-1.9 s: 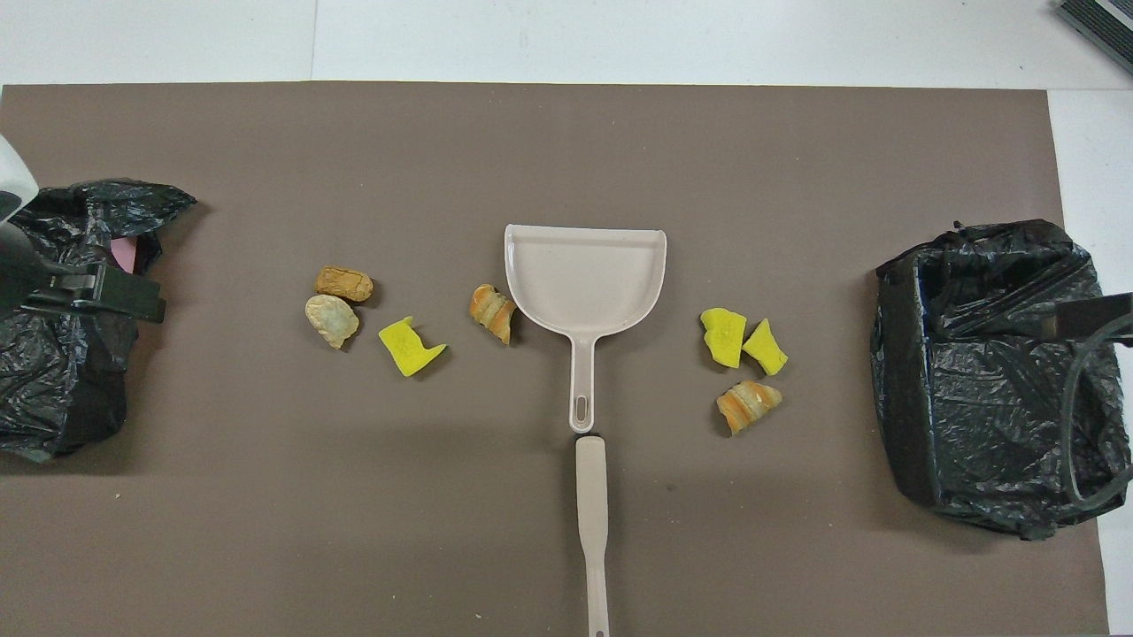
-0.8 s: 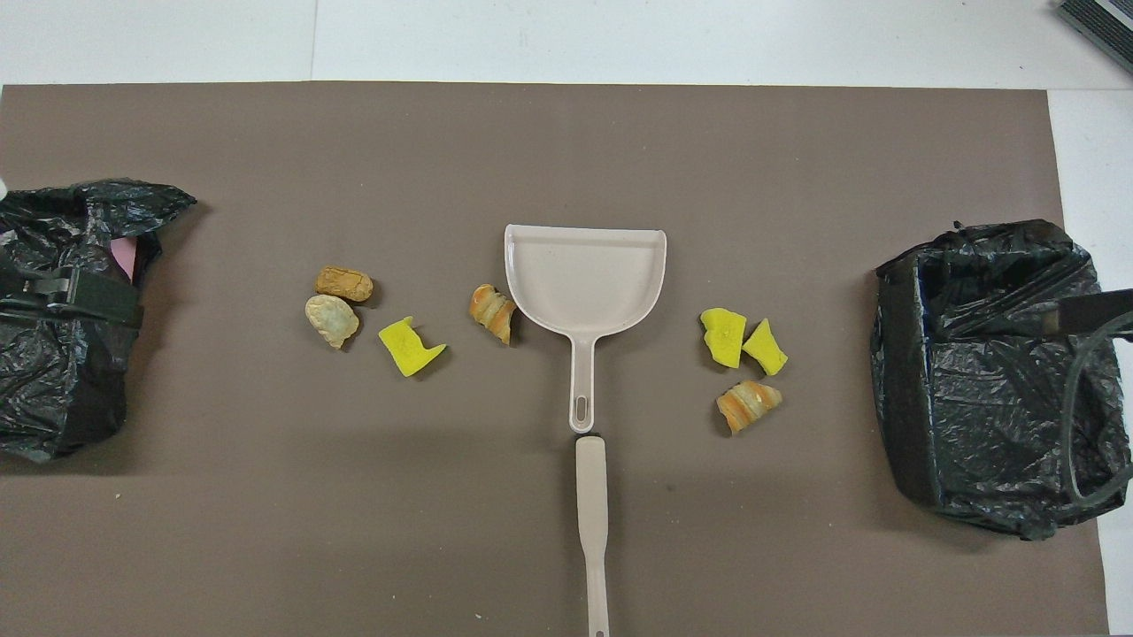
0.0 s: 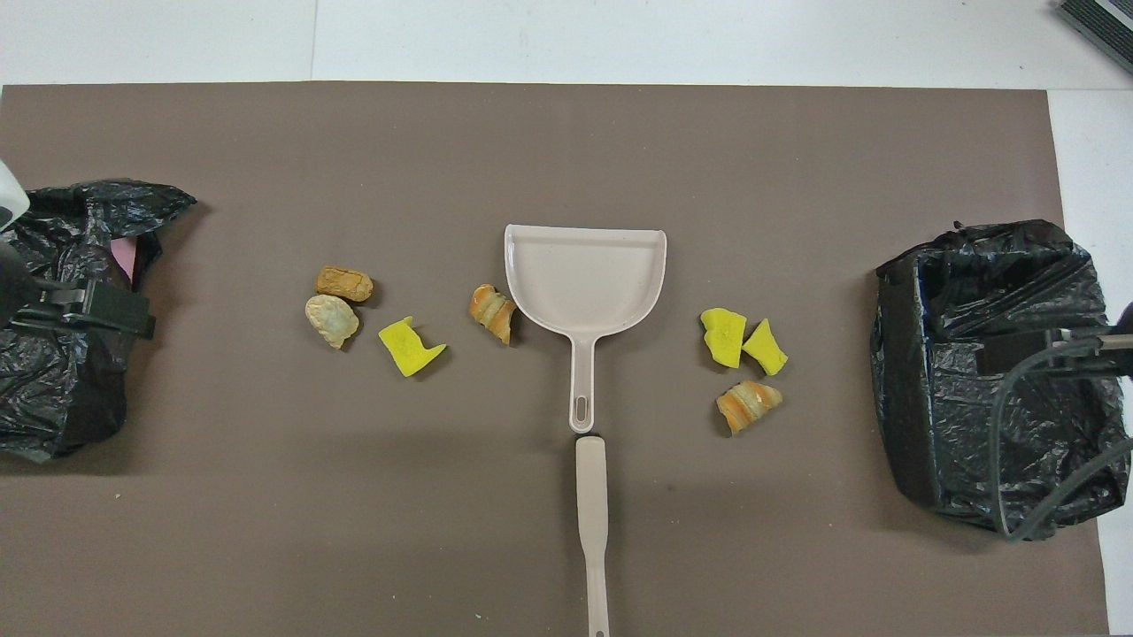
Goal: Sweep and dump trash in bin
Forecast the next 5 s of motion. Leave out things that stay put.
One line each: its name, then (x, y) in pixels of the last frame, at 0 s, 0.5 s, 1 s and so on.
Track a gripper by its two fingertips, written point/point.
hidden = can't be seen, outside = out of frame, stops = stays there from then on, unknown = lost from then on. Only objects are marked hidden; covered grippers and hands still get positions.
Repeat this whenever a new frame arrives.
beige dustpan: (584, 301) (584, 301) (584, 301) (584, 301) (584, 301) (585, 302) (598, 285) (620, 287) (638, 319) (645, 337) (645, 339)
robot's left gripper: (144, 326)/(44, 326) (162, 335)/(66, 334) (279, 365)/(199, 356) (368, 402)/(299, 386) (467, 456)/(402, 441) (538, 506)/(472, 491) (585, 563)/(518, 545) (612, 589)/(543, 572) (628, 599)/(560, 583) (630, 602)/(568, 590) (601, 595)/(584, 592)
robot's right gripper: (1085, 365)/(982, 364) (953, 373)/(855, 370) (753, 357)/(670, 350) (641, 366)/(573, 357) (622, 381)/(560, 375) (605, 377)/(581, 375) (632, 368)/(610, 376) (712, 331)/(697, 350) (736, 334)/(728, 357) (745, 339)/(741, 363) (741, 340)/(738, 364)

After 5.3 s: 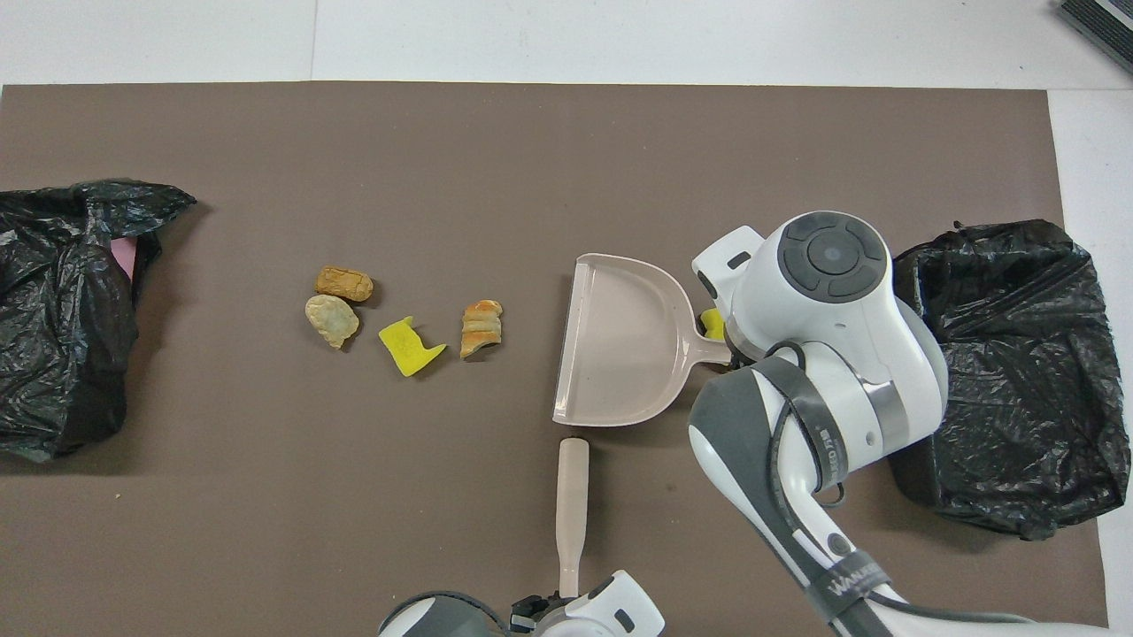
beige dustpan: (644, 340) (641, 343) (637, 347) (650, 343) (661, 339) (662, 338) (662, 338) (650, 338) (617, 337) (562, 334) (574, 340)
beige hand brush: (570, 540) (542, 548) (542, 540) (548, 534) (553, 529) (555, 527) (537, 520) (475, 478) (377, 411) (282, 360) (260, 337)
striped croissant piece: (480, 327) (480, 327) (480, 327) (480, 327) (480, 327) (480, 327) (480, 327) (480, 327) (477, 326) (474, 324) (500, 337)
robot's left gripper: (580, 599)/(562, 597) (553, 610)/(534, 609) (553, 596)/(535, 595) (553, 586)/(542, 586) (560, 582)/(541, 581) (566, 576)/(540, 574) (552, 569)/(534, 569) (505, 527)/(485, 529) (391, 446)/(371, 450) (280, 392)/(260, 395) (275, 374)/(256, 375)
robot's right gripper: (741, 340)/(738, 364) (738, 342)/(735, 366) (735, 345)/(732, 369) (750, 342)/(747, 366) (761, 339)/(758, 362) (761, 339)/(758, 362) (761, 339)/(758, 362) (757, 338)/(753, 361) (705, 342)/(700, 365) (643, 355)/(636, 377) (671, 353)/(665, 375)

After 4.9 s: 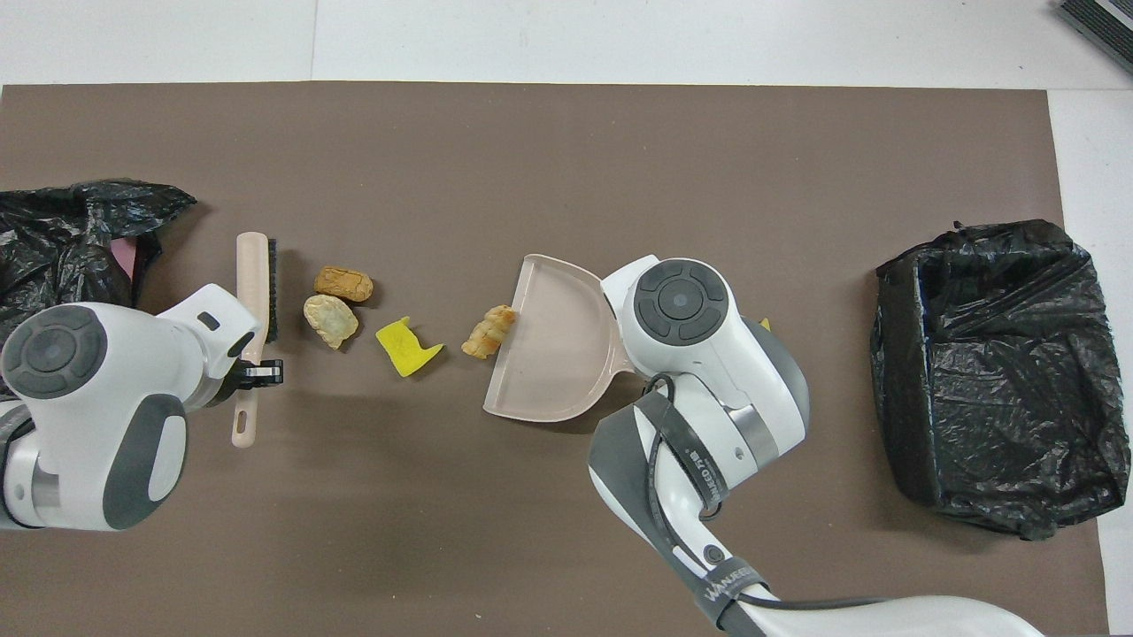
beige dustpan: (570, 340) (576, 340) (561, 342) (565, 343) (565, 343) (590, 337) (719, 299) (949, 317) (1100, 400) (1082, 408) (1073, 393)
beige hand brush: (251, 336) (310, 346) (392, 367) (490, 407) (505, 402) (439, 403) (454, 457) (527, 521) (533, 524) stops
golden brown nugget: (343, 283) (371, 285) (442, 290) (523, 289) (535, 290) (562, 280) (683, 235) (899, 251) (1026, 337) (981, 358) (983, 353)
pale bread piece: (331, 320) (357, 324) (424, 333) (524, 369) (549, 382) (576, 375) (696, 345) (918, 366) (1074, 435) (1024, 435) (1003, 435)
large yellow sponge scrap: (409, 347) (416, 349) (435, 354) (542, 382) (588, 380) (616, 372) (747, 342) (979, 361) (1130, 422) (1069, 399) (1054, 394)
striped croissant piece: (489, 331) (520, 349) (510, 350) (554, 352) (574, 347) (602, 338) (727, 305) (951, 319) (1090, 386) (995, 391) (994, 393)
robot's left gripper: (264, 375)/(244, 377) (319, 381)/(300, 381) (408, 404)/(391, 405) (501, 446)/(484, 444) (513, 440)/(495, 438) (448, 442)/(429, 442) (475, 494)/(456, 498) (543, 566)/(524, 568) (552, 560)/(515, 567) (507, 450)/(440, 467) (417, 343)/(342, 362)
robot's right gripper: (664, 355)/(658, 377) (672, 354)/(667, 376) (656, 358)/(649, 380) (659, 364)/(653, 385) (659, 364)/(653, 385) (691, 355)/(684, 377) (839, 320)/(833, 345) (1098, 334)/(1095, 362) outside outside outside

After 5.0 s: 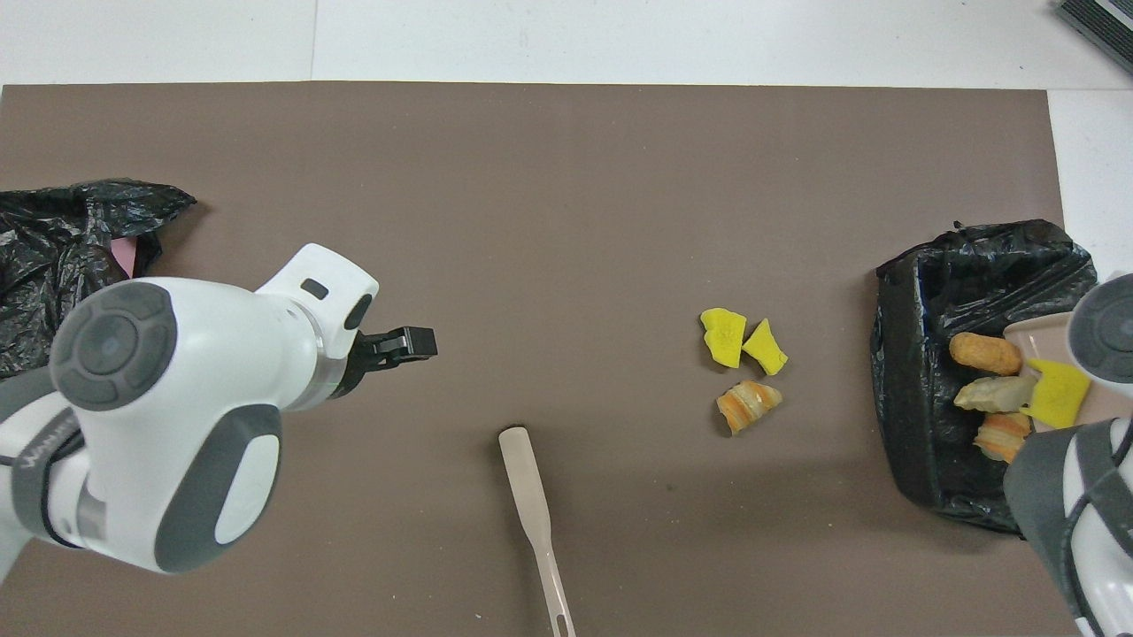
beige dustpan: (1073, 393) hidden (1066, 396) hidden (1110, 414) (1016, 421) (837, 383) (704, 300) (585, 230) (536, 223) (519, 242)
golden brown nugget: (984, 352) (957, 364) (947, 375) (949, 377) (951, 379) (951, 379) hidden hidden (951, 379) stops
large yellow sponge scrap: (1055, 393) (1031, 407) (1034, 405) hidden (1045, 391) (1053, 370) stops
robot's left gripper: (421, 347)/(346, 366) (357, 299)/(275, 317) (333, 277)/(251, 298) (307, 268)/(223, 292) (179, 246)/(89, 280) (91, 284)/outside (80, 299)/outside (73, 306)/outside (92, 323)/outside (98, 326)/outside (101, 324)/outside
robot's right gripper: outside outside outside outside outside outside (976, 433)/(961, 462) (729, 393)/(703, 406) (603, 307)/(578, 310) (545, 302)/(522, 303) (546, 305)/(507, 307)

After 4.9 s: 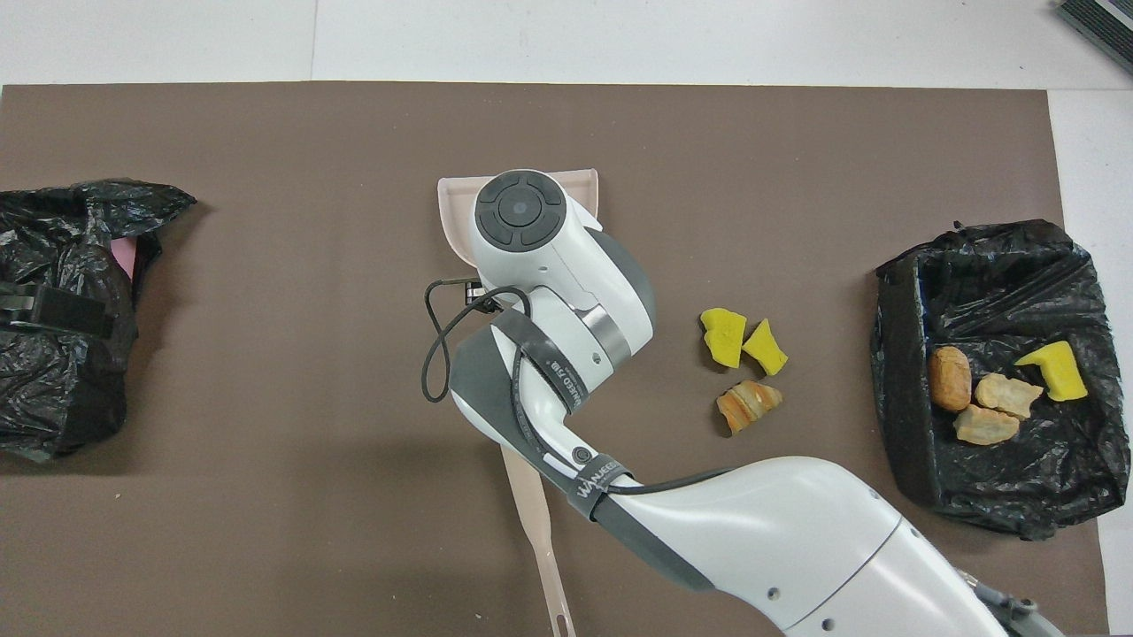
beige hand brush: (535, 527) (535, 527) (535, 527) (535, 527) (536, 527) (537, 522) (577, 488) (680, 435) (761, 414) (801, 403) (746, 409)
blocky yellow sponge scrap: (722, 336) (722, 336) (722, 336) (722, 336) (722, 336) (722, 336) (722, 336) (722, 336) (722, 336) (716, 335) (674, 329)
triangular yellow sponge scrap: (765, 347) (765, 347) (765, 347) (765, 347) (765, 347) (765, 347) (765, 347) (765, 347) (765, 347) (753, 349) (699, 356)
striped croissant piece: (749, 407) (749, 407) (749, 407) (749, 407) (749, 407) (749, 407) (749, 407) (749, 407) (749, 407) (741, 409) (692, 422)
robot's left gripper: (100, 325)/outside (175, 321)/(77, 311) (315, 313)/(230, 299) (462, 304)/(389, 292) (539, 325)/(474, 312) (564, 328)/(501, 318) (545, 318)/(514, 315) (506, 285)/(483, 281) (486, 299)/(464, 293) (491, 310)/(468, 304) (496, 310)/(463, 301)
robot's right gripper: (541, 306)/(512, 307) (568, 323)/(497, 329) (570, 482)/(498, 499) (596, 567)/(532, 592) (590, 567)/(536, 590) (567, 569)/(550, 576) (601, 536)/(583, 543) (713, 471)/(693, 475) (863, 436)/(842, 438) (822, 441)/(803, 445) (749, 454)/(731, 456)

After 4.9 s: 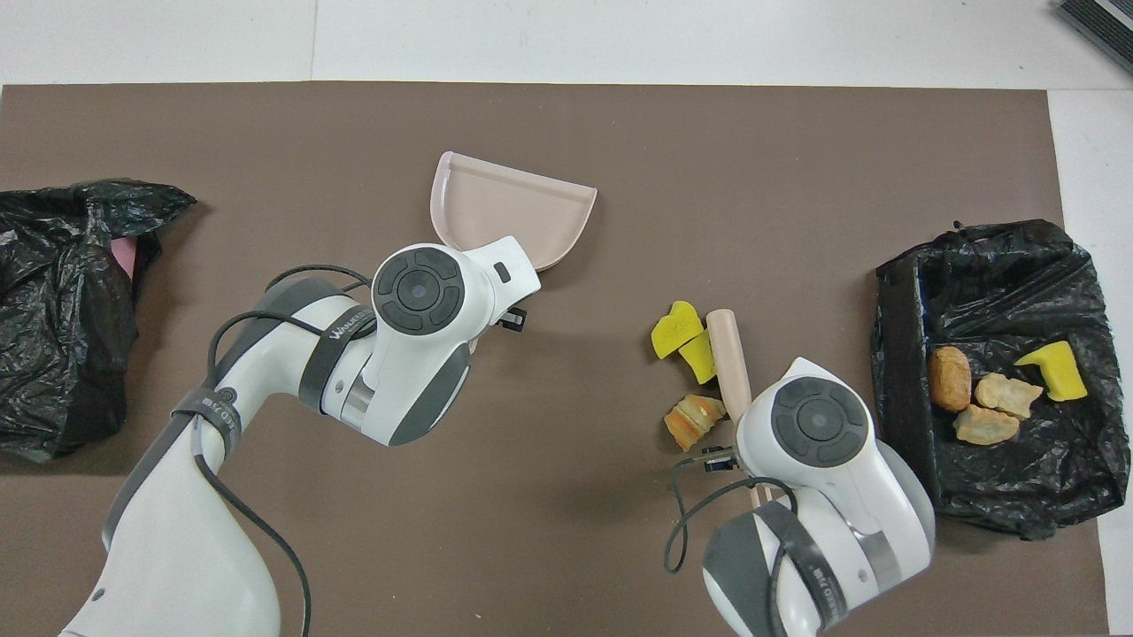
beige dustpan: (508, 232) (508, 229) (501, 223) (505, 269) (509, 315) (513, 360) (535, 375) (535, 377) (531, 389) (536, 394) (542, 400)
beige hand brush: (742, 410) (766, 405) (796, 405) (741, 416) (686, 426) (631, 437) (604, 435) (690, 479) (667, 502) (619, 485) (616, 465)
blocky yellow sponge scrap: (676, 329) (664, 327) (664, 327) (643, 321) (623, 315) (603, 308) (612, 313) (607, 315) (611, 333) (618, 340) (621, 343)
triangular yellow sponge scrap: (699, 356) (697, 356) (697, 356) (662, 358) (628, 360) (593, 363) (537, 326) (540, 326) (544, 336) (550, 343) (554, 347)
striped croissant piece: (694, 421) (683, 423) (683, 423) (658, 431) (632, 439) (607, 447) hidden (635, 469) (627, 467) (594, 465) (538, 402)
robot's left gripper: (497, 311)/(461, 301) (489, 307)/(469, 301) (475, 299)/(455, 292) (406, 294)/(390, 278) (375, 309)/(371, 287) (417, 360)/(419, 338) (442, 378)/(443, 356) (442, 381)/(443, 359) (440, 380)/(444, 359) (446, 382)/(450, 361) (449, 385)/(453, 364)
robot's right gripper: (760, 453)/(742, 456) (788, 453)/(768, 455) (815, 455)/(794, 457) (794, 474)/(775, 476) (728, 479)/(710, 481) (648, 484)/(630, 486) (608, 480)/(590, 482) (701, 541)/(680, 539) (677, 558)/(659, 558) (625, 538)/(607, 537) (667, 514)/(647, 517)

